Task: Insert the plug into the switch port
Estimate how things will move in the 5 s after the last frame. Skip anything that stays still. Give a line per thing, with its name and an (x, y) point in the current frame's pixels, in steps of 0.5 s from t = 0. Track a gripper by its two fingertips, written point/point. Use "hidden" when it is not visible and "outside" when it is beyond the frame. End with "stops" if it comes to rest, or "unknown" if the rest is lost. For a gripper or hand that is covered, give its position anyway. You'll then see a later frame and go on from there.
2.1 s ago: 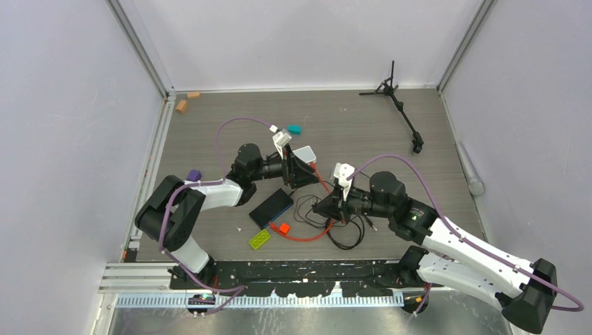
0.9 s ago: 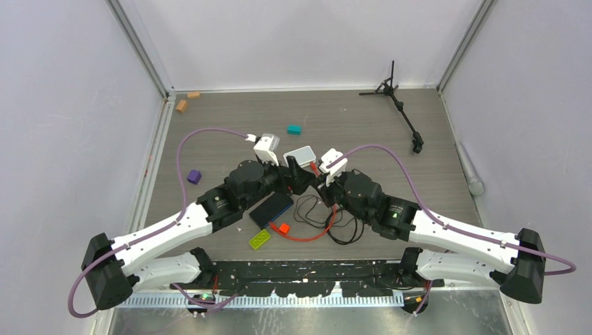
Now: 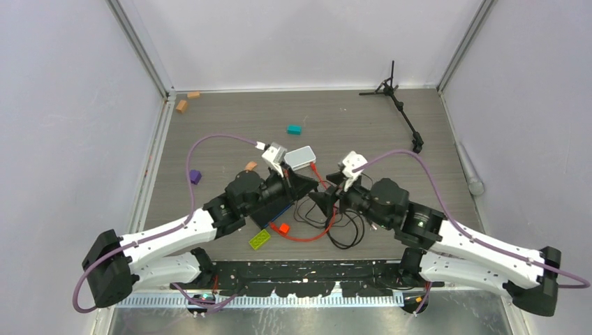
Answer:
coiled black ethernet cable: (345, 227) (344, 232) (330, 239) (326, 242) (326, 242) (327, 241) (331, 239) (334, 237) (336, 239) (327, 269) (319, 269)
robot's left gripper: (315, 181)/(316, 182) (311, 194)/(312, 196) (311, 196)/(312, 198) (310, 193)/(311, 195) (311, 193)/(312, 194) (310, 191)/(311, 193) (306, 189)/(307, 191) (308, 190)/(309, 192) (291, 176)/(301, 192) (299, 186)/(308, 200) (303, 199)/(306, 216)
robot's right gripper: (310, 193)/(326, 176) (313, 215)/(318, 199) (312, 215)/(313, 207) (313, 207)/(314, 199) (310, 202)/(310, 197) (310, 202)/(310, 196) (310, 205)/(310, 196) (308, 200)/(308, 200) (337, 188)/(337, 188) (301, 237)/(301, 236) (293, 240)/(293, 240)

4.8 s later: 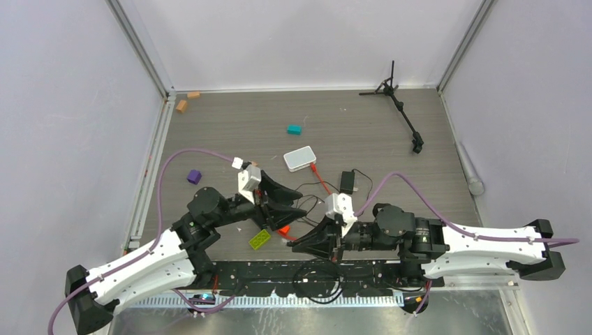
coiled black ethernet cable: (318, 277) (320, 260) (337, 233) (338, 221) (333, 220) (335, 220) (337, 220) (338, 220) stops
robot's left gripper: (303, 195)/(306, 210) (299, 182)/(307, 194) (282, 149)/(294, 154) (285, 142)/(298, 146) (288, 147)/(300, 150) (292, 157)/(301, 158) (294, 161)/(302, 162) (294, 161)/(302, 162) (295, 161)/(303, 163) stops
robot's right gripper: (292, 244)/(292, 244) (293, 229)/(293, 229) (317, 182)/(318, 182) (315, 178)/(315, 178) (312, 173)/(313, 173) (315, 176)/(315, 176) (316, 180)/(317, 179) stops

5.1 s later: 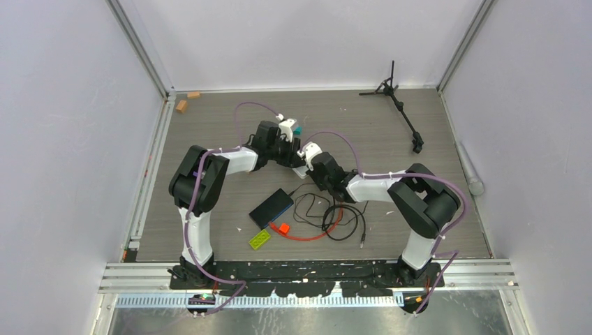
coiled black ethernet cable: (341, 217) (342, 213) (342, 208) (343, 205) stops
robot's left gripper: (299, 161)/(307, 164) (299, 160)/(307, 164) (300, 160)/(307, 163) (298, 158)/(306, 162) (290, 155)/(302, 158) (293, 151)/(303, 153) stops

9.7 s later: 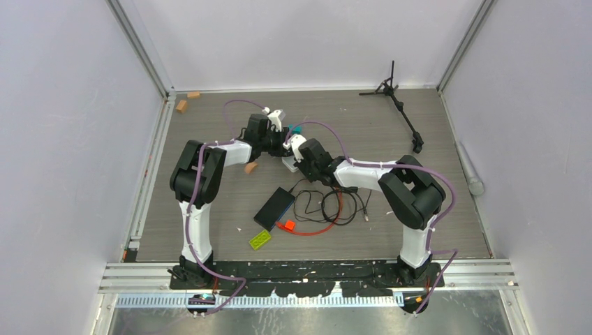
robot's left gripper: (291, 152)/(298, 152) (291, 152)/(298, 152) (290, 151)/(297, 151) (290, 152)/(297, 152) (290, 152)/(298, 153) (290, 151)/(297, 152) (290, 150)/(298, 152) (290, 149)/(297, 151) (291, 148)/(298, 150) (281, 151)/(293, 152) (266, 144)/(284, 143)
robot's right gripper: (309, 170)/(309, 170) (309, 169)/(309, 169) (308, 168)/(309, 168) (310, 167)/(310, 167) (310, 167)/(310, 167) (310, 165)/(310, 164) (308, 165)/(308, 164) (307, 163)/(308, 163) (307, 162)/(307, 162) (312, 162)/(321, 155) (348, 163)/(363, 161)

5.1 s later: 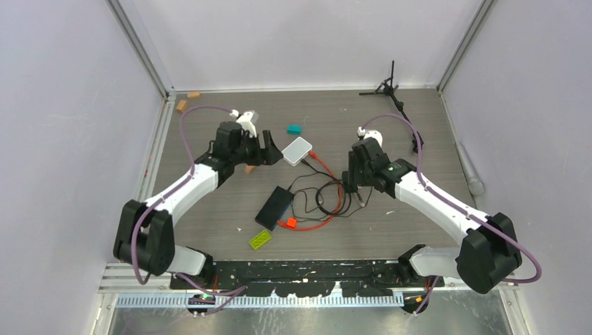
coiled black ethernet cable: (333, 194) (333, 194) (333, 194) (336, 192) (341, 188) (340, 189) (339, 189) (339, 187) (339, 184) (336, 195) (323, 212)
robot's left gripper: (265, 155)/(282, 155) (260, 179)/(278, 179) (260, 182)/(278, 182) (261, 185)/(278, 184) (261, 187)/(278, 185) (261, 188)/(278, 186) (260, 188)/(278, 187) (259, 189)/(277, 188) (257, 188)/(275, 188) (262, 183)/(278, 186) (264, 194)/(278, 195)
robot's right gripper: (351, 178)/(366, 178) (323, 182)/(334, 182) (327, 181)/(334, 183) (344, 178)/(349, 180) (340, 177)/(348, 180) (331, 178)/(343, 182) (324, 181)/(336, 184) (326, 175)/(331, 177) (331, 180)/(332, 180) (317, 206)/(318, 206) (300, 237)/(300, 237)

